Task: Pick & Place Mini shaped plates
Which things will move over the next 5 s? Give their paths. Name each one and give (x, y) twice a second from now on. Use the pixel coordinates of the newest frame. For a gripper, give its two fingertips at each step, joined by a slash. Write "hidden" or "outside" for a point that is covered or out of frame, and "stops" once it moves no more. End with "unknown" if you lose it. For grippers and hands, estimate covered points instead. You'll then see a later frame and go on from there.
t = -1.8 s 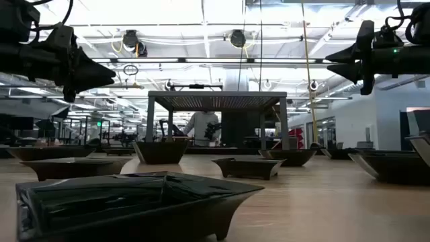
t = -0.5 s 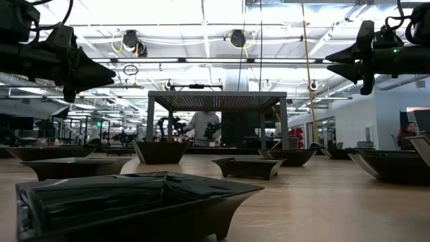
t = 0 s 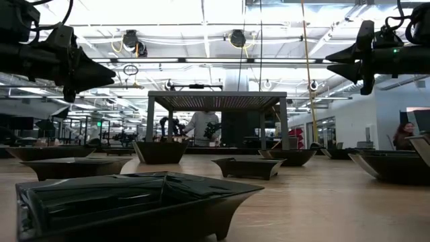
robot's right gripper: (325, 71)/(326, 79) (325, 71)/(326, 79) (325, 71)/(326, 79) (325, 71)/(326, 79) (325, 71)/(326, 79) (326, 70)/(328, 77) (326, 70)/(328, 77) (324, 62)/(325, 69) (321, 84)/(324, 88) (330, 120)/(328, 120) (344, 152)/(338, 146)

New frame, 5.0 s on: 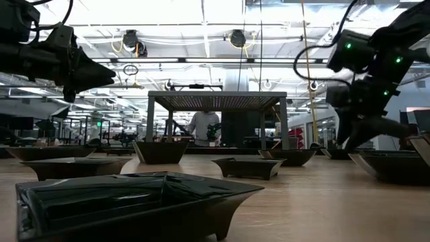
small black square plate: (339, 154) (338, 153) (335, 148) (303, 102) (269, 63) (253, 85) (251, 86) (251, 92) stops
robot's right gripper: (344, 152)/(338, 146) (340, 160)/(336, 155) (335, 153)/(335, 153) (300, 89)/(300, 89) (259, 57)/(259, 57) (246, 82)/(246, 82) (244, 80)/(245, 79) (242, 55)/(244, 55) (277, 82)/(273, 83) (304, 144)/(289, 141) (295, 174)/(283, 167)

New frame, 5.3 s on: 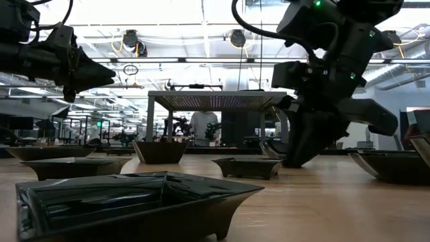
small black square plate: (284, 153) (271, 99) (259, 38) (260, 53) (257, 58) (251, 57) (252, 72) (252, 79) (250, 77) (249, 78) (249, 83)
robot's right gripper: (291, 167)/(289, 166) (270, 78)/(270, 78) (259, 20)/(259, 20) (258, 54)/(258, 54) (262, 73)/(262, 73) (255, 62)/(255, 62) (256, 74)/(256, 74) (258, 78)/(258, 78) (254, 76)/(254, 76) (253, 80)/(252, 80) (253, 87)/(251, 85)

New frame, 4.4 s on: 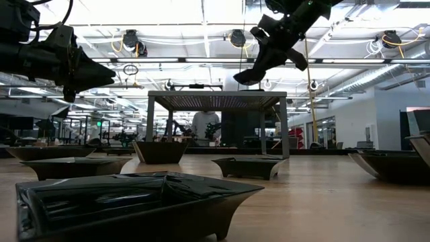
small black square plate: (249, 77) (249, 82) (249, 87) (249, 88) (249, 88) (249, 88) (249, 88) (249, 88) (249, 88) (248, 88) (246, 83)
robot's right gripper: (252, 75)/(252, 75) (251, 86)/(250, 85) (254, 84)/(251, 80) (239, 67)/(241, 66) (231, 69)/(237, 68) (236, 72)/(243, 72) (238, 86)/(244, 84) (238, 91)/(242, 87) (239, 90)/(241, 89) (243, 86)/(243, 86) (246, 77)/(246, 77)

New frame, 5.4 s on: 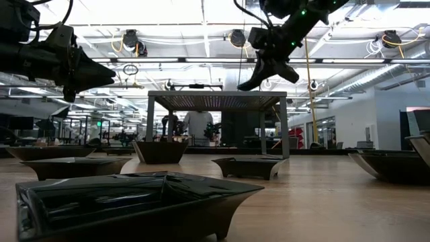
robot's right gripper: (251, 82)/(251, 82) (251, 82)/(251, 81) (245, 73)/(244, 69) (249, 75)/(249, 72) (251, 85)/(251, 81) (246, 81)/(247, 77) (247, 78)/(248, 74) (249, 79)/(250, 74) (266, 67)/(268, 61) (236, 45)/(236, 48) (339, 105)/(339, 107)

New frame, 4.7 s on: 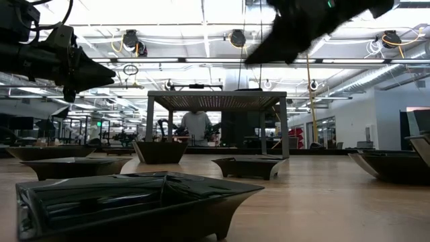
small black square plate: (382, 158) (382, 158) (382, 158) (381, 158) (374, 158) (368, 157) (352, 140) (317, 98) (282, 55) (255, 52) (247, 71)
robot's right gripper: (248, 66)/(249, 70) (382, 115)/(381, 116) (405, 164)/(394, 161) (396, 172)/(386, 168) (376, 159)/(370, 155) (369, 155)/(367, 153) (363, 148)/(363, 148) (332, 102)/(332, 102) (279, 49)/(279, 49) (255, 50)/(255, 50) (253, 72)/(253, 72)

